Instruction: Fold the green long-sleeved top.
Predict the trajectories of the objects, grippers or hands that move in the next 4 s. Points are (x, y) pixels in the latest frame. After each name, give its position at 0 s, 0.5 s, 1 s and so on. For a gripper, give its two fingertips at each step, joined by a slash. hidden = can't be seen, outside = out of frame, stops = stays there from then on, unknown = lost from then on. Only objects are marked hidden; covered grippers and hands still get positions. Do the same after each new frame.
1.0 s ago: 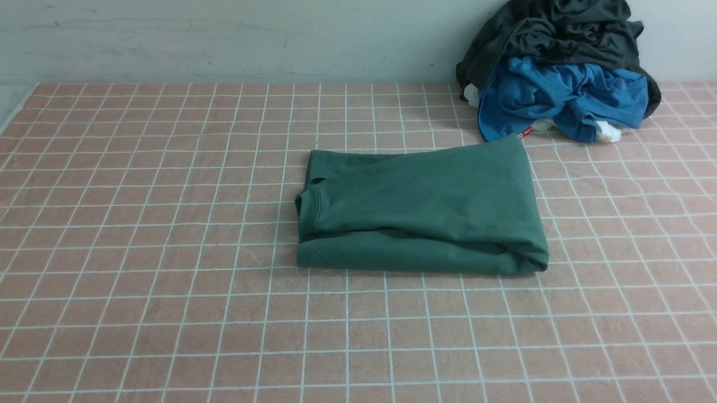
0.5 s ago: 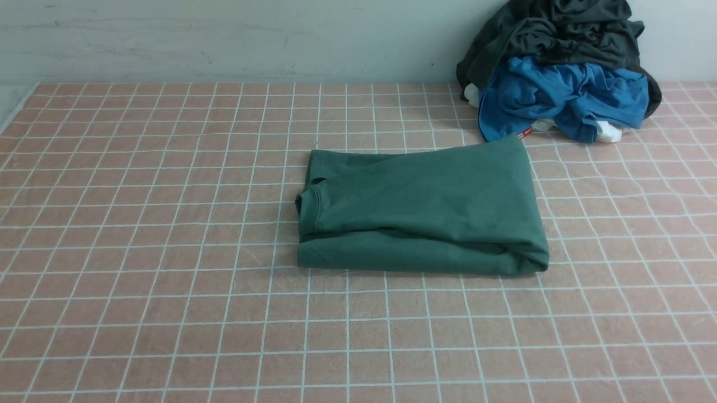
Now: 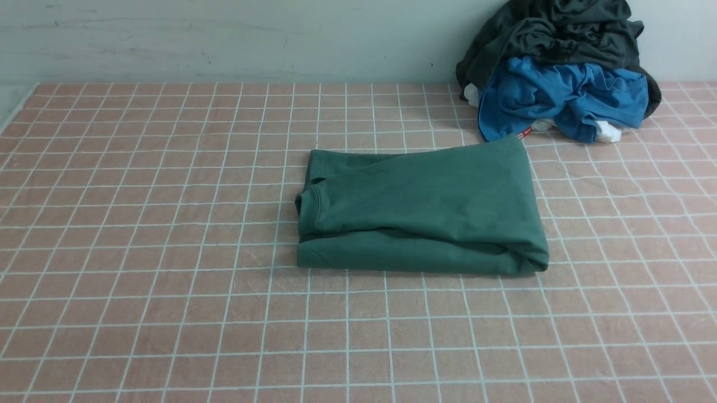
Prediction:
robot's left gripper: outside outside outside (3, 361)/(3, 361) outside outside outside stops

